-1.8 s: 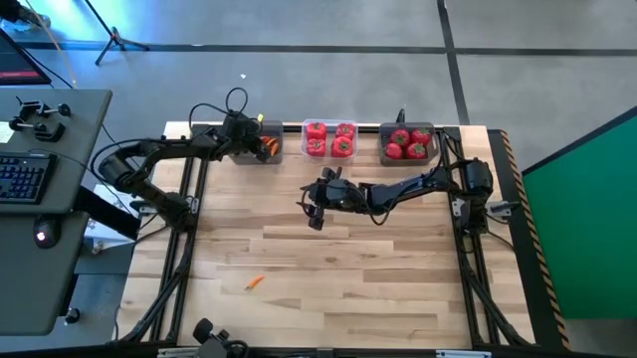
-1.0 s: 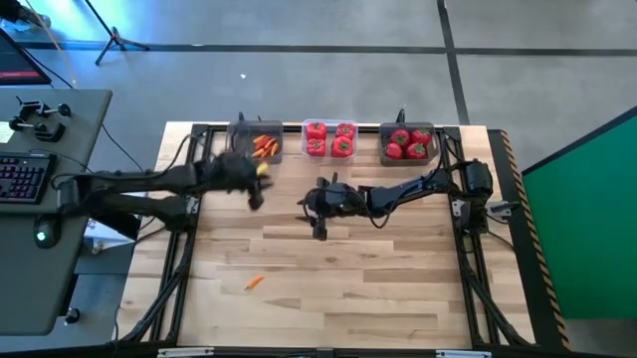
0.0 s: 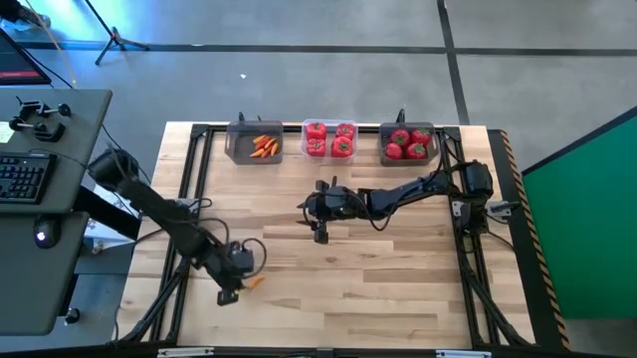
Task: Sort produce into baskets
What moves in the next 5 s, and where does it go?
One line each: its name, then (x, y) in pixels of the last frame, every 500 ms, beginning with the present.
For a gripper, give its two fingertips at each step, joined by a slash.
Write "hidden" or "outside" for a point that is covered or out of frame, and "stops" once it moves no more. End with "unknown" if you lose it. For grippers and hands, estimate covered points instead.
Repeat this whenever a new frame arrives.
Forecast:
small orange carrot: (255, 282) (255, 282) (255, 283) hidden hidden hidden (251, 137) hidden hidden (246, 139) (246, 139)
robot's left gripper: (244, 279)/(244, 287) (243, 285)/(246, 295) (245, 287)/(245, 288) (246, 272)/(246, 272) (258, 207)/(258, 207) (250, 152)/(250, 152) (249, 146)/(249, 146) (251, 139)/(255, 141) (269, 137)/(269, 137) (278, 161)/(278, 161) (271, 171)/(271, 171)
robot's right gripper: (297, 221)/(297, 208) (297, 221)/(297, 208) (297, 220)/(297, 207) (297, 221)/(298, 207) (298, 221)/(298, 207) (298, 221)/(298, 207) (297, 221)/(298, 208) (298, 217)/(299, 204) (307, 204)/(307, 203) (347, 193)/(347, 193) (379, 189)/(379, 189)

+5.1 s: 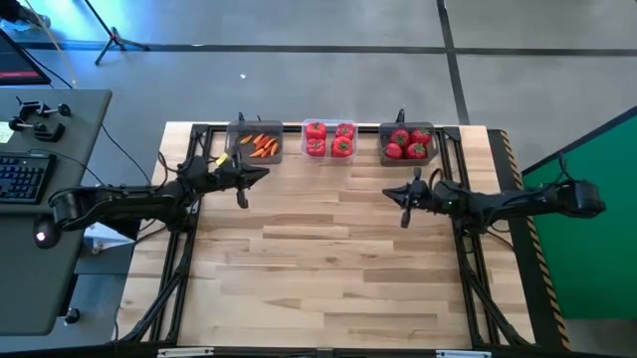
robot's left gripper: (270, 171)/(270, 171) (264, 172)/(264, 172) (256, 172)/(256, 172) (247, 178)/(247, 178) (248, 180)/(248, 180) stops
robot's right gripper: (381, 190)/(381, 190) (387, 193)/(387, 193) (392, 189)/(392, 189) (399, 186)/(399, 186) (400, 185)/(400, 185) (401, 180)/(401, 180) stops

